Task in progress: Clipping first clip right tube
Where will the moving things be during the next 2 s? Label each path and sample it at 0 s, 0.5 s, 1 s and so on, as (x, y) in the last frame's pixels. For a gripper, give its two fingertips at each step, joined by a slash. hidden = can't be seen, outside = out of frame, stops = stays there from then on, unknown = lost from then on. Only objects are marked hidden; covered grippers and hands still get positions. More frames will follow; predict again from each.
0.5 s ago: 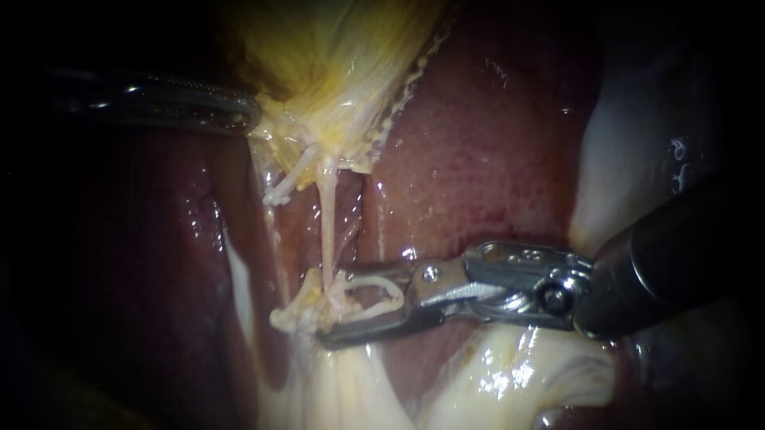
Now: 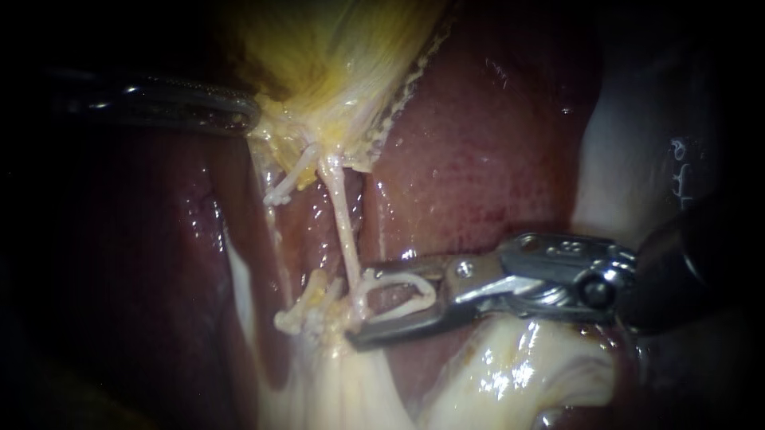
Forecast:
white surgical clip: (396, 299) (385, 284) (374, 270) (355, 291) (362, 312)
right gripper: (349, 340)/(357, 270) (341, 324)/(350, 260) (333, 307)/(342, 251) (310, 330)/(318, 272) (318, 354)/(326, 293)

